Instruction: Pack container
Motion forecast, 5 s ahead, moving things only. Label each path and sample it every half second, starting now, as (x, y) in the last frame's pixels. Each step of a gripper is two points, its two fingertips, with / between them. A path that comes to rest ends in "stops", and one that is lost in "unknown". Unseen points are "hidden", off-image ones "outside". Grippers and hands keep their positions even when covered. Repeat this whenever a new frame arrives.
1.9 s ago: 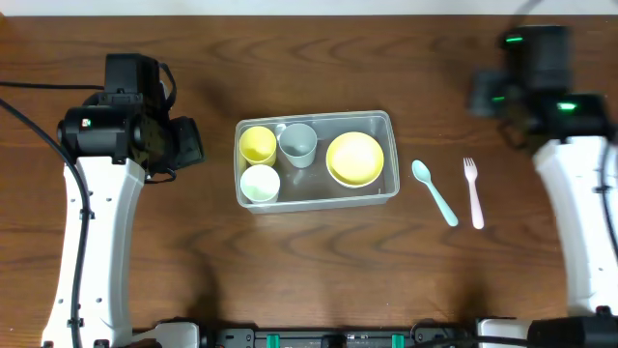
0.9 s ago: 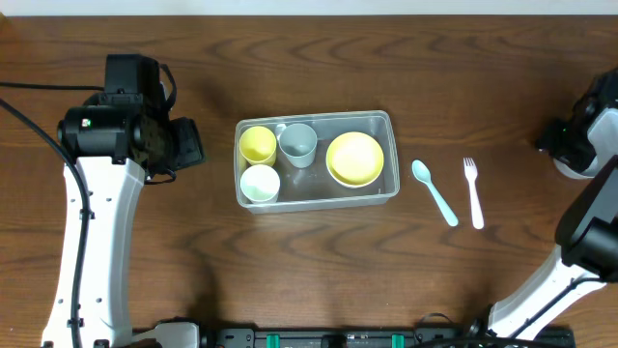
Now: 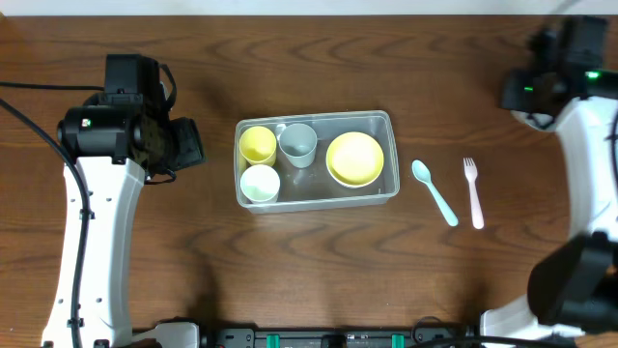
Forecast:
grey-blue bowl: (537, 104) hidden hidden hidden (353, 158) stops
robot's right gripper: (502, 91)/(502, 91) (349, 126)/(349, 126) (336, 169)/(336, 169) (328, 177)/(340, 166) (332, 181)/(344, 169) (340, 187)/(345, 182) (343, 182)/(346, 180) (343, 175)/(343, 175) (414, 100)/(438, 99) (503, 142)/(539, 151) (473, 168)/(506, 172)

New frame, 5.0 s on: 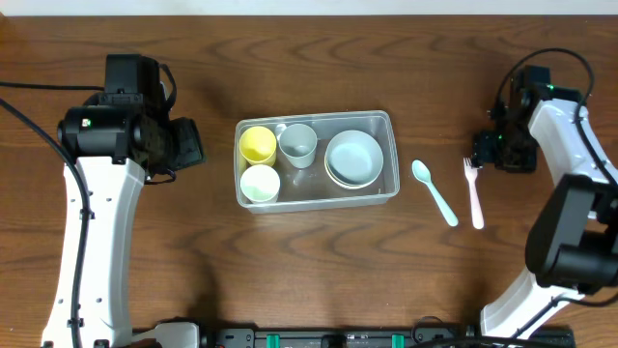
pale pink fork: (474, 192) (474, 192) (474, 192) (476, 192) (466, 178) (378, 127) (333, 171) (328, 184) (327, 189) (322, 201) (322, 201)
robot's right gripper: (473, 168)/(506, 172) (460, 178)/(492, 180) (466, 179)/(483, 180) (470, 179)/(480, 180) (460, 157)/(469, 157) (350, 126)/(356, 117) (310, 181)/(312, 172) (310, 190)/(313, 179) (310, 191)/(314, 178) (312, 193)/(315, 181) (324, 143)/(342, 127)

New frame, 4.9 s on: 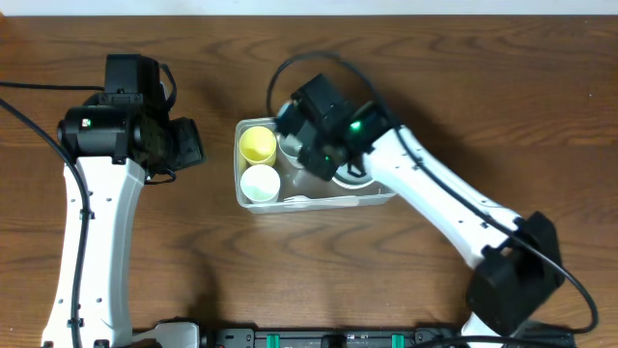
robot's right gripper: (312, 160)/(320, 149) (428, 116)/(464, 103) (427, 184)/(463, 168) (421, 196)/(452, 177) (419, 193)/(449, 174) (419, 192)/(449, 172) (416, 197)/(446, 176) (413, 200)/(442, 179) (417, 196)/(436, 182) (421, 196)/(433, 188) (425, 195)/(430, 191)

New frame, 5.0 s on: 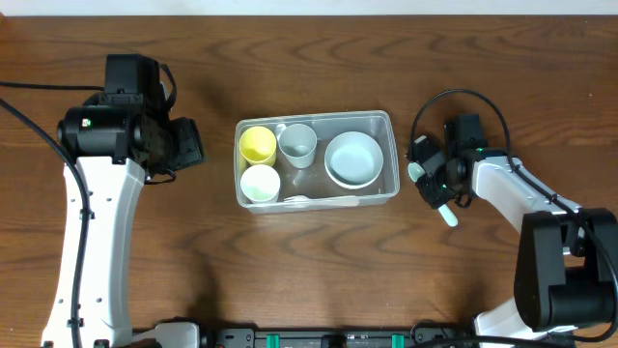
mint green spoon: (433, 194) (433, 194) (392, 189) (352, 183) (326, 185) (325, 192) stops
robot's left gripper: (166, 158)/(198, 148) (166, 158)/(198, 148) (166, 158)/(198, 148) (166, 159)/(198, 149) (166, 159)/(198, 149) (166, 159)/(198, 149) (154, 135)/(204, 124) (154, 136)/(205, 126) (152, 207)/(206, 200) (152, 223)/(205, 216) (152, 223)/(205, 216)
robot's right gripper: (425, 195)/(430, 191) (428, 191)/(430, 190) (421, 102)/(423, 101) (327, 159)/(328, 156) (316, 186)/(318, 182) (310, 178)/(317, 164) (415, 74)/(469, 74) (479, 107)/(532, 125) (458, 176)/(511, 194) (452, 212)/(500, 233) (450, 211)/(497, 232)

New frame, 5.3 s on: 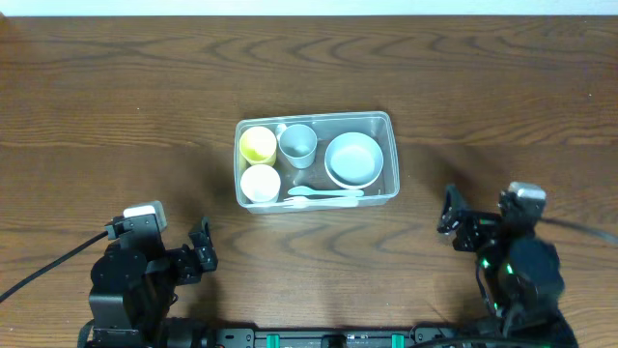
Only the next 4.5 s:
robot's left gripper: (152, 223)/(205, 216) (152, 223)/(205, 216) (152, 223)/(205, 216) (152, 223)/(205, 216) (155, 240)/(207, 232) (153, 201)/(205, 197) (163, 199)/(214, 198) stops
robot's right gripper: (447, 183)/(498, 189) (456, 182)/(516, 176) (448, 196)/(503, 189) stops

